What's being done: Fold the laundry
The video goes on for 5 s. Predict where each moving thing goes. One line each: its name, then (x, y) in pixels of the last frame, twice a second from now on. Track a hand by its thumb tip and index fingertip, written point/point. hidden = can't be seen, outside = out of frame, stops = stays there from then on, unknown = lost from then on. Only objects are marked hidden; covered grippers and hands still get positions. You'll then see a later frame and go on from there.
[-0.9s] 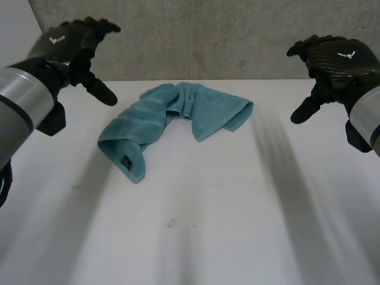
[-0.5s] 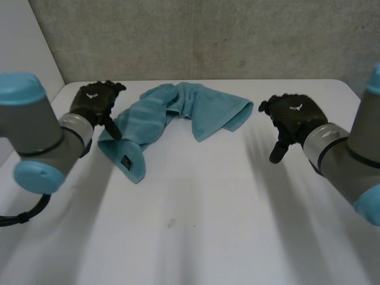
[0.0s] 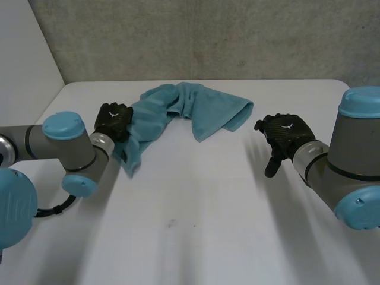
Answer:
teal towel: (172, 119) (157, 105) (132, 116) (105, 112) (98, 98) (95, 122) (190, 153) (195, 164) (191, 170) stops
left black-gloved robot hand: (124, 138)/(131, 112) (97, 66)/(103, 45) outside outside outside outside (51, 110)/(66, 99) (74, 166)/(90, 122) (78, 200)/(98, 141) (90, 212)/(110, 165) (93, 211)/(110, 171)
right black-gloved robot hand: (269, 174)/(256, 127) (258, 168)/(254, 123) (224, 160)/(224, 114) (214, 149)/(211, 113) (216, 176)/(205, 135) (230, 122)/(227, 111) (287, 117)/(278, 105) (275, 160)/(266, 146) (271, 178)/(262, 163) (270, 182)/(261, 166) (269, 184)/(260, 168)

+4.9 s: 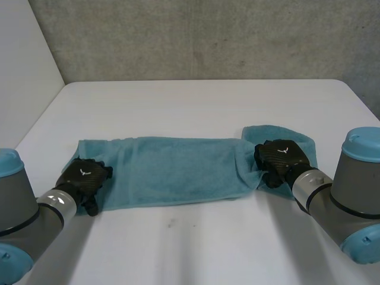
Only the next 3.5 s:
teal towel: (191, 170) (191, 170) (191, 170) (191, 170) (191, 170) (193, 169) (196, 168) (199, 166)
left black-gloved robot hand: (93, 213)/(110, 173) (94, 200)/(109, 165) (93, 206)/(110, 166) (91, 213)/(109, 168) (90, 205)/(102, 169) (85, 196)/(94, 169) (70, 183)/(78, 160) (55, 170)/(62, 151)
right black-gloved robot hand: (269, 183)/(260, 168) (269, 185)/(260, 170) (268, 185)/(259, 170) (268, 185)/(259, 170) (268, 185)/(259, 170) (276, 188)/(267, 169) (296, 195)/(285, 164) (316, 201)/(303, 160)

